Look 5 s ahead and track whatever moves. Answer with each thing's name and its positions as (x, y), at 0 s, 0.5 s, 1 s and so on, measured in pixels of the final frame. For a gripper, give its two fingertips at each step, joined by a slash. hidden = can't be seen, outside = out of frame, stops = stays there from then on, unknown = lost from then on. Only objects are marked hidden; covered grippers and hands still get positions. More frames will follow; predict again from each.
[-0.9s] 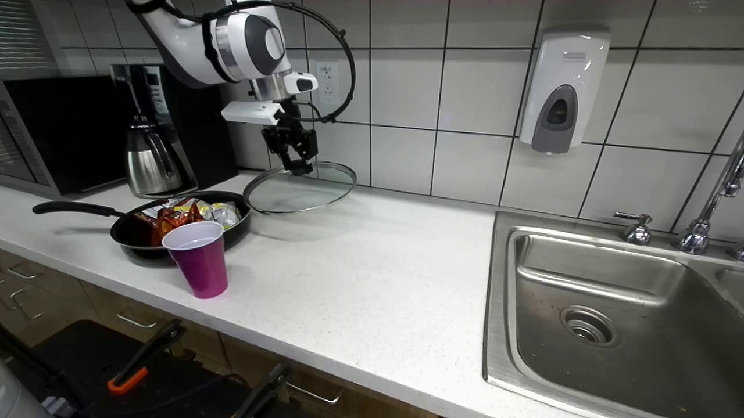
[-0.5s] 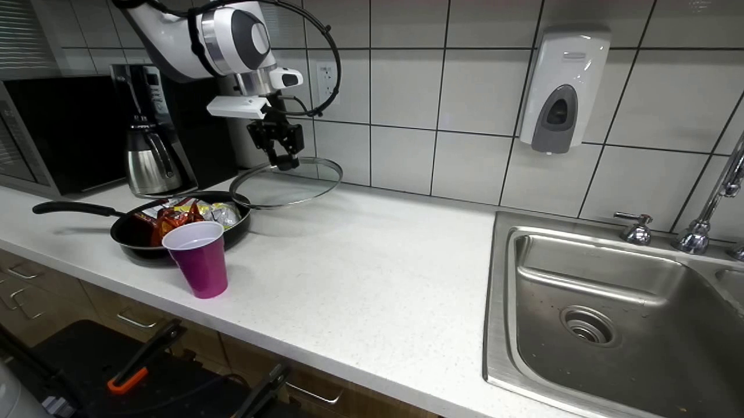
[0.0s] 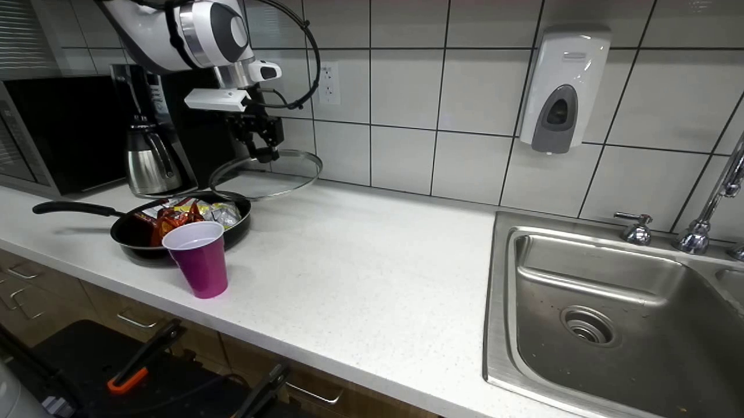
glass pan lid with black knob: (266, 174) (248, 174) (230, 173) (217, 172) (204, 172) (193, 177) (185, 188) (181, 197) (180, 203) (179, 209) (179, 214)
gripper: (276, 159)/(256, 157) (259, 156)/(239, 155) (242, 156)/(221, 155) (227, 156)/(205, 156) (217, 153)/(195, 153) (209, 157)/(185, 157) (200, 167)/(174, 167) (199, 177)/(173, 177) (198, 182)/(171, 181) (196, 188)/(170, 188) (196, 195)/(170, 195)

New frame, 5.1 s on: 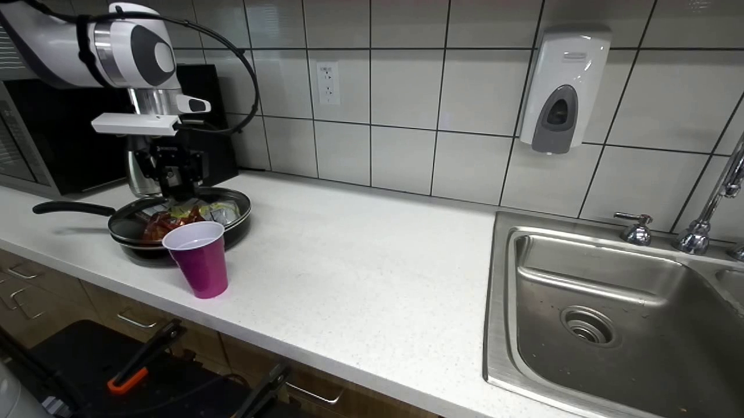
gripper: (196, 196)/(169, 196) (195, 196)/(169, 196) (195, 197)/(168, 197) (201, 196)/(165, 196) (208, 191)/(169, 191) (218, 179)/(180, 178) (233, 167)/(196, 167) (255, 163)/(219, 162) (275, 165)/(240, 163) (287, 165)/(253, 162) (292, 170)/(257, 165)

